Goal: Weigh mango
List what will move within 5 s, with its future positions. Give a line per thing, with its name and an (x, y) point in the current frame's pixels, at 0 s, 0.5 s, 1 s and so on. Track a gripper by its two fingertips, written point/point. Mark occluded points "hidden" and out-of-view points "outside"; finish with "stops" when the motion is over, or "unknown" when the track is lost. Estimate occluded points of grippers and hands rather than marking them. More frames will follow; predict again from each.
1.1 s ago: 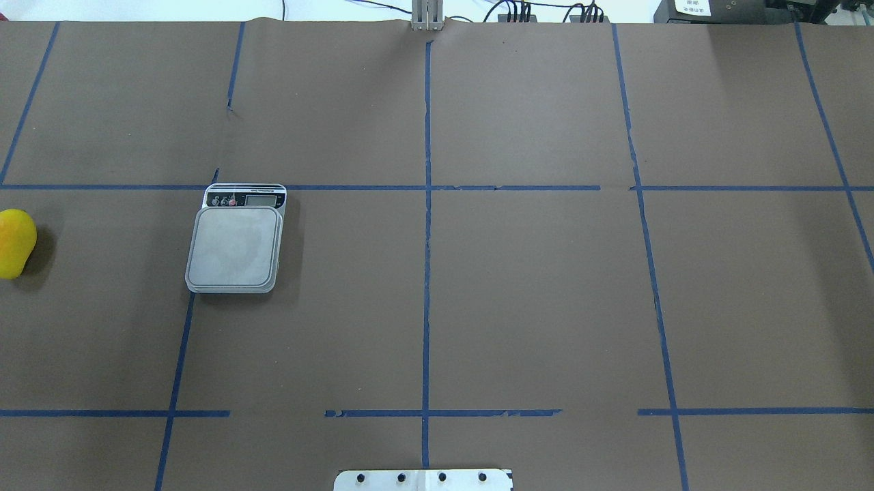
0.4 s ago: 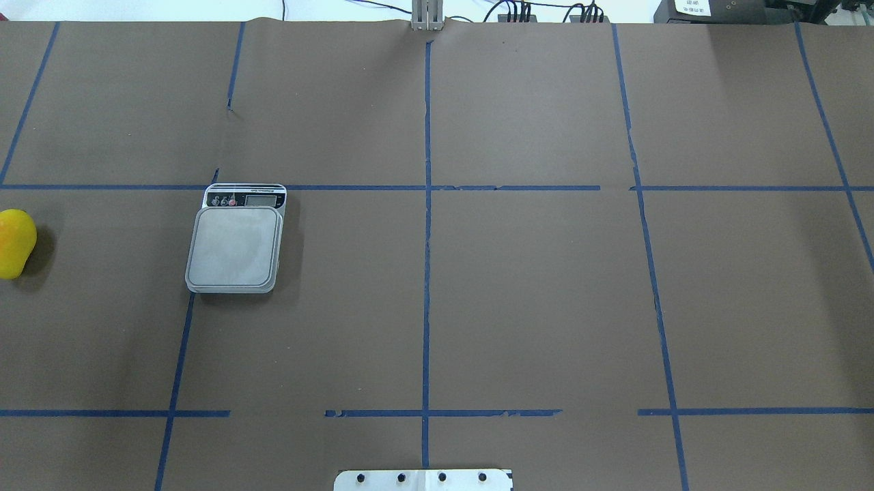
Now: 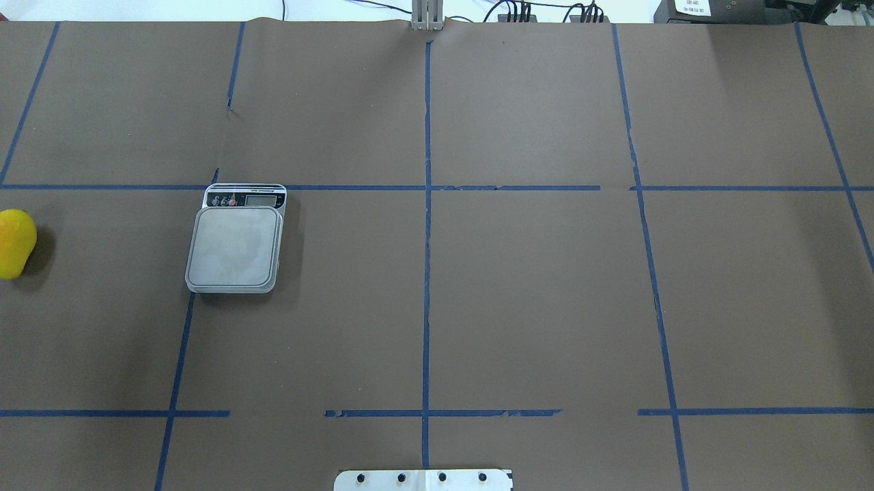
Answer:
yellow mango: (12, 244) (12, 244) (12, 244) (12, 244) (12, 244) (12, 244) (13, 242) (25, 219) (63, 208) (141, 214) (209, 219)
black robot gripper: outside outside outside outside (38, 248)/(0, 251) (36, 250)/(0, 252) (33, 250)/(0, 252) (47, 227)/(4, 229) (87, 214)/(38, 217) (164, 218)/(118, 221) (230, 222)/(186, 226)

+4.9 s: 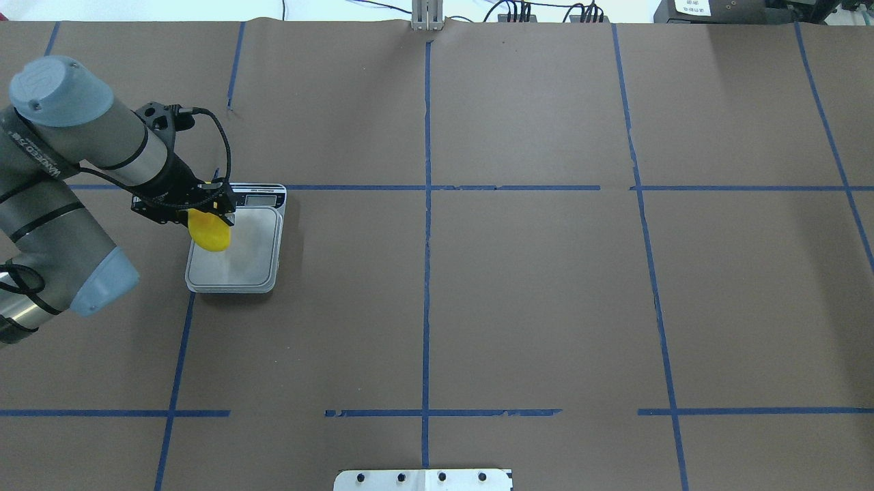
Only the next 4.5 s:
black robot gripper: (229, 221)/(186, 225) (235, 225)/(191, 230) (226, 203)/(171, 213) (129, 151)/(66, 149) outside outside outside outside outside outside

